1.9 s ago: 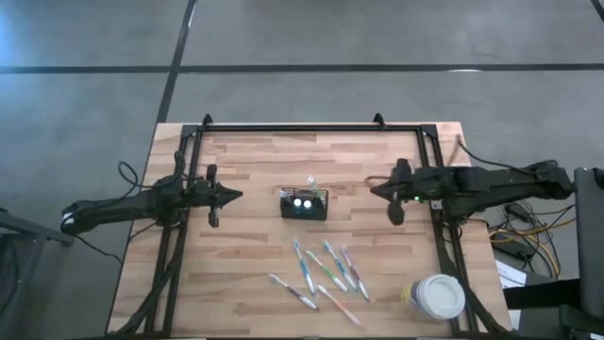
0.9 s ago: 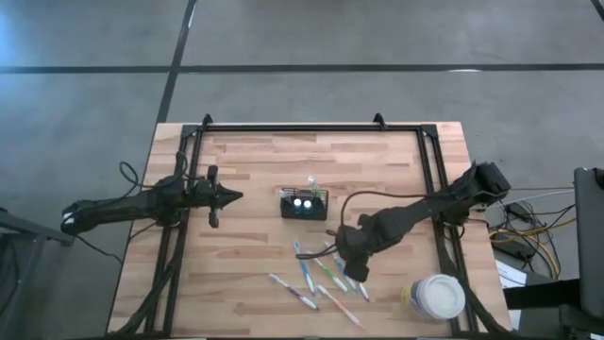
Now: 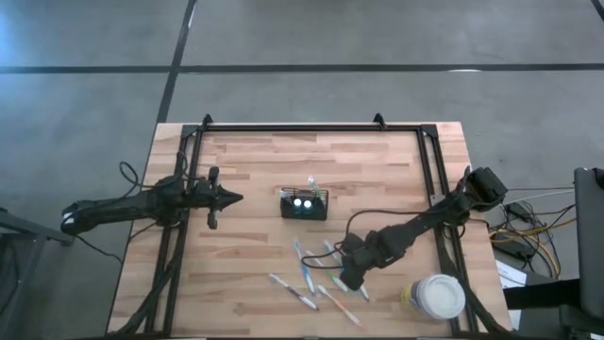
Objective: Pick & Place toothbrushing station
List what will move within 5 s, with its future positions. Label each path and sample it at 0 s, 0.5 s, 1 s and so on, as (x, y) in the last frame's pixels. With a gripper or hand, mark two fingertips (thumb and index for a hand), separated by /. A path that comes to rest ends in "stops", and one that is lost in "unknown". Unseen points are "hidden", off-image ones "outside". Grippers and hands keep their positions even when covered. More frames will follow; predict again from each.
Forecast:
purple and white toothbrush: (356, 274) (356, 274) (354, 272) (353, 263) (354, 237) (364, 204) (391, 196) (395, 202) (395, 204) (398, 198) (400, 191)
robot's right gripper: (350, 270)/(355, 262) (347, 266)/(352, 258) (346, 258)/(351, 249) (349, 253)/(349, 253) (342, 235)/(342, 234) (362, 200)/(362, 200) (391, 196)/(391, 196) (396, 201)/(396, 200) (395, 202)/(395, 202) (394, 202)/(394, 202) (402, 189)/(402, 189)

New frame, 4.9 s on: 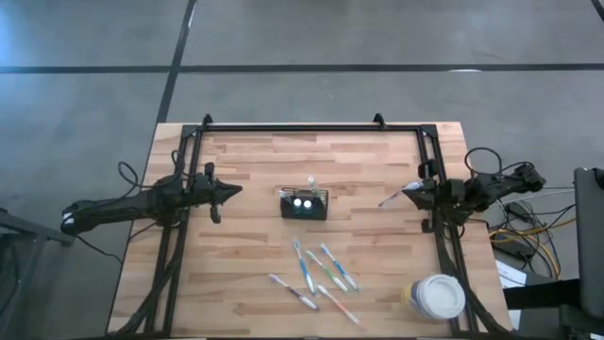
purple and white toothbrush: (401, 193) (365, 188) (333, 193) (321, 198) (322, 195) (316, 198) stops
passer-by's hand: outside outside outside outside outside outside (378, 12)/(385, 18) (320, 29)/(327, 36) outside outside outside
robot's right gripper: (403, 190)/(403, 190) (363, 186)/(363, 186) (317, 187)/(317, 186) (320, 192)/(320, 192) (318, 194)/(318, 193) (311, 198)/(311, 198) (311, 202)/(312, 202) (311, 203)/(312, 202) (312, 209)/(313, 200) (324, 205)/(325, 195) (360, 193)/(360, 189)

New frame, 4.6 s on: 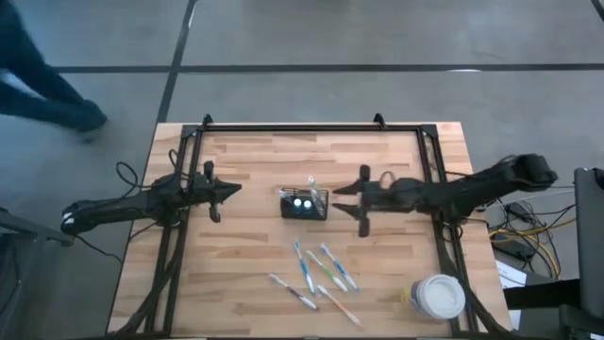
robot's right gripper: (332, 203)/(332, 192) (365, 194)/(365, 193) (364, 202)/(364, 202) (364, 206)/(364, 206) (362, 206)/(362, 206) (343, 208)/(343, 208) (330, 230)/(330, 230) (317, 270)/(317, 270) (318, 273)/(319, 265) (314, 271)/(316, 263) (325, 268)/(328, 258)

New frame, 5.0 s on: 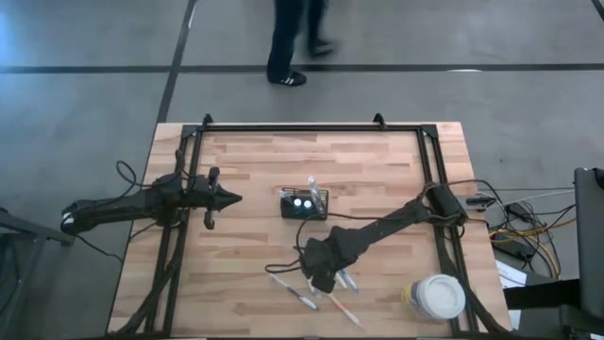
green and white toothbrush: (327, 272) (327, 272) (329, 271) (330, 269) (328, 268) (328, 268) (329, 268) (329, 269) (324, 269) (314, 267) (315, 254)
robot's right gripper: (324, 268)/(328, 258) (324, 268)/(327, 259) (329, 272)/(329, 262) (330, 269)/(330, 259) (324, 270)/(325, 259) (327, 274)/(328, 264) (326, 276)/(327, 268) (329, 273)/(329, 267) (327, 268)/(327, 268) (317, 263)/(317, 262) (306, 253)/(306, 252)

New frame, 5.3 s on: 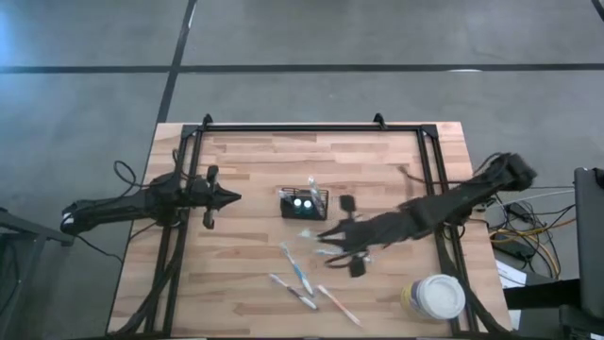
green and white toothbrush: (322, 240) (343, 222) (344, 206) (324, 208) (306, 194) (302, 195) (299, 193) (299, 191) (299, 190) stops
robot's left gripper: (241, 197)/(241, 197) (234, 188)/(234, 188) (237, 185)/(236, 185) (256, 176)/(255, 188) (276, 169)/(275, 184) (292, 172)/(291, 186) (303, 176)/(302, 191) (296, 176)/(294, 191) (300, 179)/(298, 194) (300, 179)/(298, 194) (305, 181)/(303, 194)
robot's right gripper: (318, 237)/(318, 236) (349, 221)/(349, 220) (343, 210)/(343, 209) (324, 212)/(324, 211) (307, 197)/(307, 196) (303, 196)/(302, 195) (299, 194)/(299, 193) (299, 191)/(299, 190) stops

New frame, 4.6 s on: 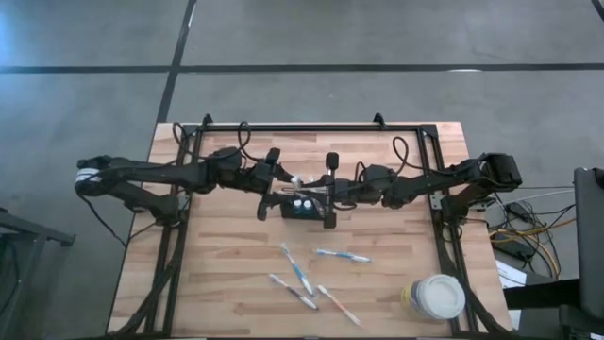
green and white toothbrush: (299, 188) (298, 186) (297, 184) (265, 183) (209, 182) (217, 191) (220, 196) (223, 196) (226, 191) (249, 192) (270, 199)
robot's left gripper: (301, 179)/(298, 195) (305, 182)/(303, 192) (303, 187)/(303, 189) (268, 181)/(267, 183) (228, 186)/(228, 187) (232, 194)/(232, 196) (235, 200)/(234, 202) (236, 200)/(236, 202) (236, 194)/(236, 195) (265, 197)/(265, 199) (283, 203)/(283, 204)
robot's right gripper: (297, 188)/(298, 187) (297, 188)/(297, 187) (299, 187)/(299, 181) (329, 185)/(330, 172) (376, 182)/(376, 181) (376, 191)/(376, 191) (374, 193)/(374, 193) (375, 188)/(375, 188) stops

